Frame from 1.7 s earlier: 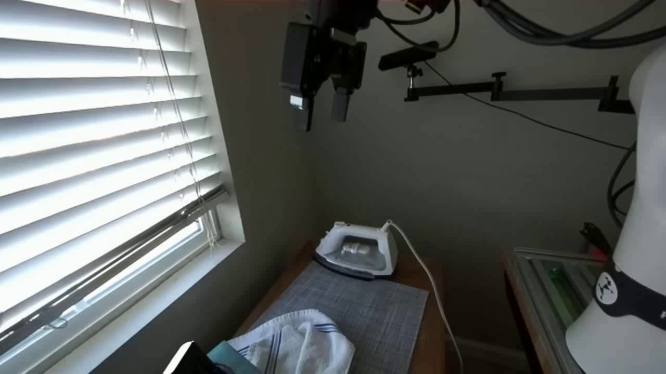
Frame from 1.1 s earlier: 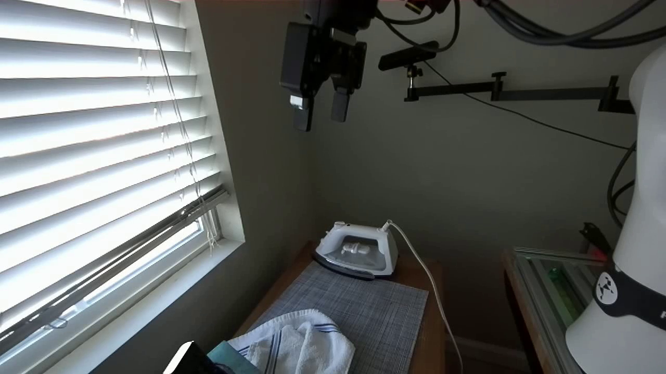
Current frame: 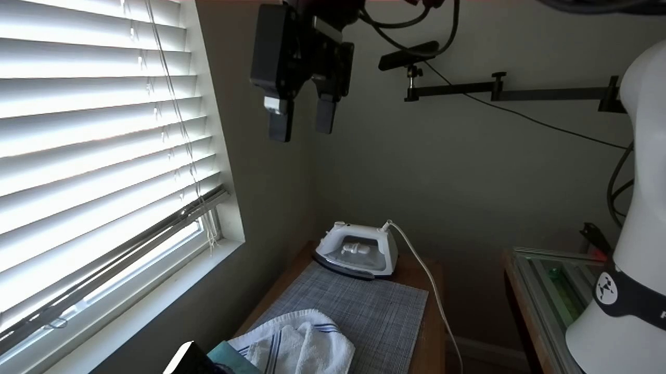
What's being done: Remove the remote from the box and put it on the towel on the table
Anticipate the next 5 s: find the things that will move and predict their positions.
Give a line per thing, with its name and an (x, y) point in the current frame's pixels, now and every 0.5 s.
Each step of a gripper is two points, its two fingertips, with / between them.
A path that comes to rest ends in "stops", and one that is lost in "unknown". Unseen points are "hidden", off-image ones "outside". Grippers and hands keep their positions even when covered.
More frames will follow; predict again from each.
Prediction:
gripper: (321, 132)/(280, 140) (298, 194)/(263, 230) (279, 210)/(242, 253) (286, 276)/(262, 333) (279, 306)/(257, 367) (257, 308)/(235, 370) (228, 331)/outside (212, 332)/outside (211, 334)/outside (208, 353)/outside (211, 341)/outside

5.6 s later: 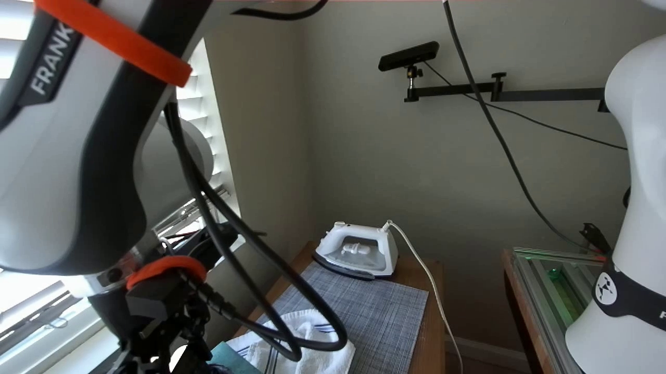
black remote control: (199, 368) (204, 364) (211, 355) (212, 336) (208, 329) (206, 350) (186, 342) (211, 300) (296, 264) (360, 282) (361, 300)
teal tissue box: (227, 365) (232, 364) (237, 362) (243, 360) (246, 361) (241, 365) (221, 365) stops
gripper: (206, 356)/outside (205, 353)/outside (215, 330)/(193, 367) (212, 295)/(188, 328) (200, 291)/(179, 325) (192, 311)/(182, 349) (160, 291)/(154, 327) (165, 254)/(162, 284) (278, 203)/(280, 221) (334, 242)/(340, 260) (338, 276)/(340, 298)

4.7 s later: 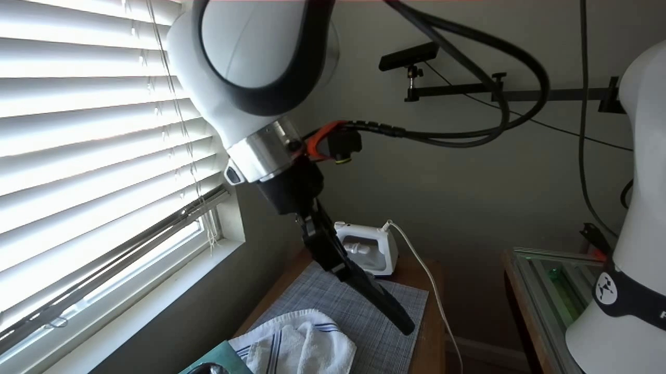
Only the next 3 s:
black remote control: (375, 295) (354, 303) (334, 311) (315, 319) (302, 329) (298, 342) (298, 342)
gripper: (342, 256)/(347, 276) (328, 281)/(328, 304) (309, 285)/(305, 309) (294, 290)/(289, 314) (279, 287)/(271, 320) (270, 281)/(254, 321) (293, 263)/(276, 289)

